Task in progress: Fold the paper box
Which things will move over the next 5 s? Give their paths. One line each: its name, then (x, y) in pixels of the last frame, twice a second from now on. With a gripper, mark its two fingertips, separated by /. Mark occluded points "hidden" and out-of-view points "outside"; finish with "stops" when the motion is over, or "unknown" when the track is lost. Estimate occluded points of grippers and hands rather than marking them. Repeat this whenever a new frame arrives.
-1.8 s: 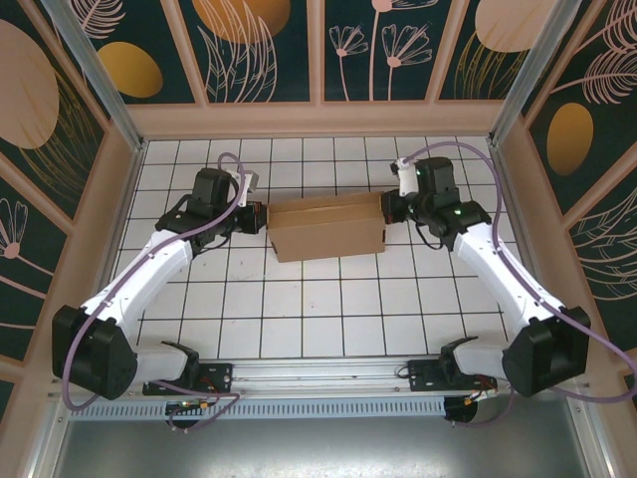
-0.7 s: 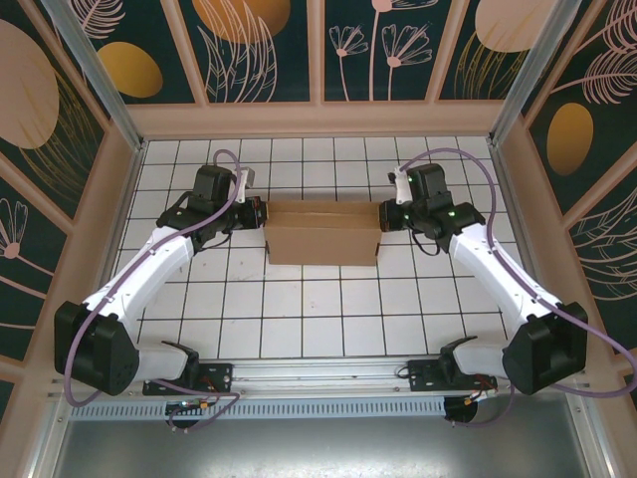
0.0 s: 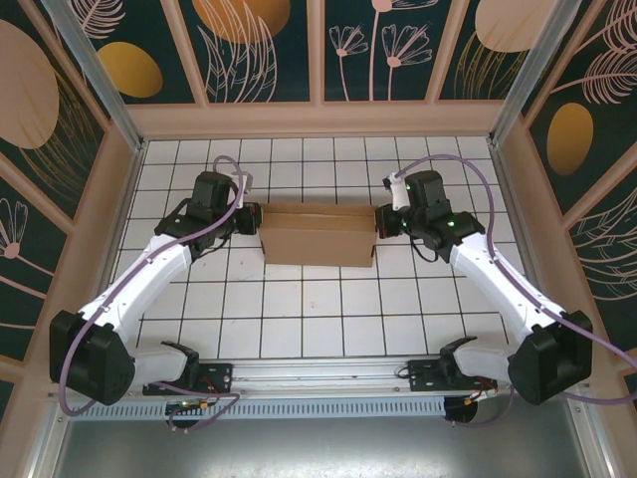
robot's left gripper: (258, 213)/(259, 213) (257, 216)/(257, 216) (257, 216)/(257, 216) (256, 216)/(256, 216) (256, 217)/(256, 217) (257, 222)/(257, 222) (258, 224)/(258, 224) (258, 226)/(258, 226) (260, 225)/(260, 225) stops
robot's right gripper: (377, 215)/(377, 215) (376, 218)/(376, 218) (375, 213)/(375, 213) (373, 212)/(373, 212) (374, 217)/(375, 217) (375, 224)/(375, 224) (375, 228)/(376, 228) (374, 230)/(376, 229) (359, 234)/(377, 229) (375, 217)/(389, 216) (377, 216)/(385, 219)

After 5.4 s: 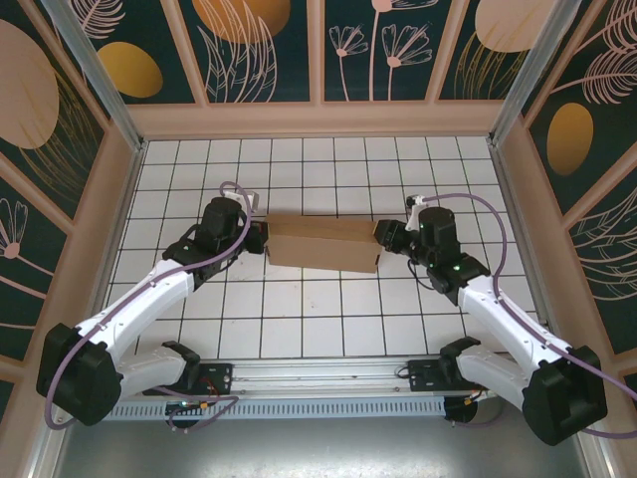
robot's left gripper: (264, 228)/(265, 228) (257, 236)/(272, 237) (255, 221)/(272, 221) (255, 230)/(270, 226) (262, 230)/(267, 228) (261, 231)/(265, 230) (259, 231)/(266, 228) (248, 237)/(261, 231) (258, 229)/(261, 228) (260, 232)/(262, 231) (262, 272)/(263, 272)
robot's right gripper: (377, 226)/(384, 228) (376, 226)/(384, 228) (376, 225)/(386, 227) (376, 226)/(386, 228) (375, 227)/(385, 229) (375, 230)/(384, 232) (373, 227)/(383, 229) (370, 224)/(380, 226) (371, 224)/(376, 225) (370, 228)/(376, 228) (372, 269)/(378, 268)

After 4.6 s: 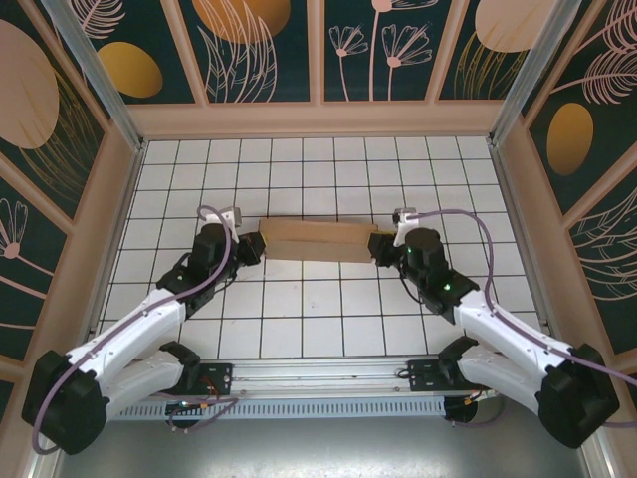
brown cardboard box: (317, 240) (317, 255) (317, 257) (318, 243) (319, 228) (320, 214) stops
robot's left gripper: (260, 237)/(262, 237) (261, 283)/(264, 282) (251, 266)/(267, 260) (266, 250)/(275, 246) (267, 223)/(281, 218) (241, 195)/(275, 191) (183, 214)/(220, 212) (172, 230)/(208, 224) (171, 218)/(207, 213) stops
robot's right gripper: (370, 234)/(376, 234) (368, 277)/(376, 275) (368, 262)/(384, 262) (361, 246)/(372, 248) (360, 216)/(372, 219) (358, 188)/(388, 191) (389, 200)/(425, 198) (431, 222)/(466, 228) (430, 211)/(463, 214) stops

